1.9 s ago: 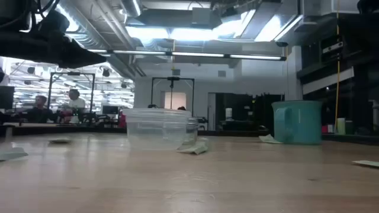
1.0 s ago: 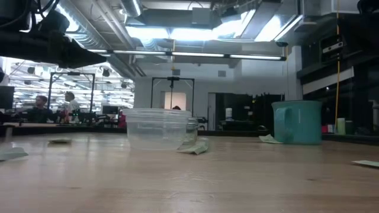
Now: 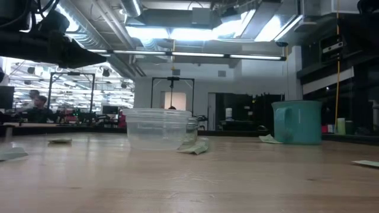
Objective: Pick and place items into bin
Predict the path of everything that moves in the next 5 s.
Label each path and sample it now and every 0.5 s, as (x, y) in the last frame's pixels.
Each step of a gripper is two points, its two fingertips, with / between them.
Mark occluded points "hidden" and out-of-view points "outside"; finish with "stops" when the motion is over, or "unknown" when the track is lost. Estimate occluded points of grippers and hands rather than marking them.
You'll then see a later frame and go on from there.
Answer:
robot's right gripper: (347, 18)/(343, 20) (347, 18)/(343, 20) (347, 18)/(343, 20) (347, 18)/(343, 20) (347, 18)/(343, 20) (347, 18)/(343, 20) (347, 18)/(343, 19) (347, 18)/(343, 20) (316, 32)/(314, 33) (305, 28)/(303, 29) (282, 47)/(281, 48)

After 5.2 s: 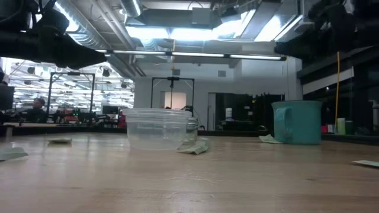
robot's left gripper: (105, 60)/(103, 57) (108, 66)/(105, 61) (109, 68)/(106, 66) (91, 58)/(84, 55) (75, 90)/(68, 91) (57, 123)/(48, 129) (57, 133)/(48, 143) (55, 133)/(47, 143) (53, 139)/(45, 147) (51, 142)/(45, 149) (53, 146)/(50, 149)
robot's right gripper: (274, 51)/(273, 52) (260, 49)/(260, 49) (260, 51)/(259, 52) (263, 52)/(263, 53) (264, 54)/(263, 55) (266, 60)/(265, 61) stops

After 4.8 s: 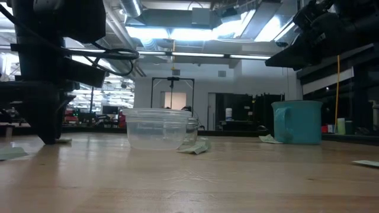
yellow sweetener packet: (60, 141) (61, 138) (65, 129) (86, 80) (109, 53) (122, 39) (147, 44) (161, 64) (159, 101) (156, 129) (155, 144)
robot's left gripper: (53, 144)/(48, 150) (52, 148)/(52, 148) (61, 124)/(61, 124) (77, 72)/(77, 72) (96, 43)/(96, 43) (108, 32)/(108, 32) (134, 39)/(134, 39) (150, 57)/(150, 57) (150, 90)/(150, 90) (148, 115)/(148, 115) (154, 108)/(151, 108)

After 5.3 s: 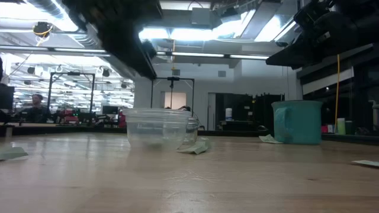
yellow sweetener packet: (371, 164) (371, 164) (371, 164) (371, 164) (371, 164) (371, 164) (371, 164) (371, 164) (371, 164) (374, 164) (355, 141)
robot's left gripper: (153, 75)/(149, 73) (125, 41)/(125, 41) (117, 48)/(117, 48) (120, 50)/(120, 50) (123, 45)/(123, 45) (123, 44)/(123, 44) (123, 44)/(123, 44) (123, 44)/(123, 44) (123, 46)/(122, 46) (122, 48)/(122, 48) (121, 49)/(121, 49)
robot's right gripper: (267, 61)/(266, 62) (280, 50)/(280, 50) (302, 40)/(302, 41) (315, 40)/(315, 40) outside outside outside outside outside outside outside

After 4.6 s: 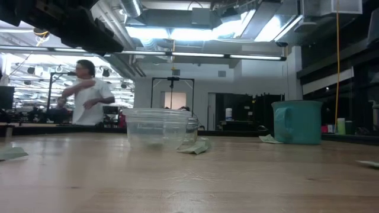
yellow sweetener packet: (374, 164) (348, 132) (321, 101) (287, 76) (258, 51) (247, 31) (224, 50) (196, 79) (181, 91) (181, 108) (179, 116)
robot's left gripper: (121, 49)/(121, 49) (121, 49)/(121, 49) (121, 50)/(121, 50) (119, 53)/(119, 53) (117, 58)/(117, 58) (123, 49)/(123, 49) (127, 59)/(126, 59) (129, 64)/(129, 64) (130, 66)/(130, 66) (128, 72)/(128, 72) (128, 72)/(128, 72)
robot's right gripper: outside outside (351, 101)/(351, 101) (302, 65)/(302, 65) (267, 51)/(267, 51) (257, 26)/(257, 26) (222, 58)/(222, 58) (201, 76)/(201, 76) (188, 86)/(188, 86) (187, 109)/(187, 109) (185, 111)/(185, 111)

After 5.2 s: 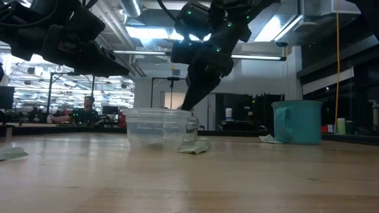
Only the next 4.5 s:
yellow sweetener packet: (178, 117) (181, 121) (182, 124) (185, 131) stops
robot's left gripper: (128, 72)/(128, 72) (128, 72)/(128, 72) (128, 72)/(128, 72) (128, 72)/(128, 72) (128, 72)/(128, 72) (128, 72)/(128, 72) (129, 72)/(126, 71) (127, 70)/(119, 67) (115, 55)/(102, 48) (98, 53)/(85, 45)
robot's right gripper: (183, 112)/(183, 112) (182, 117)/(182, 117) (182, 117)/(182, 117) (182, 116)/(181, 117) (184, 90)/(183, 92) (197, 67)/(197, 67) (215, 62)/(214, 63) (222, 54)/(221, 55) stops

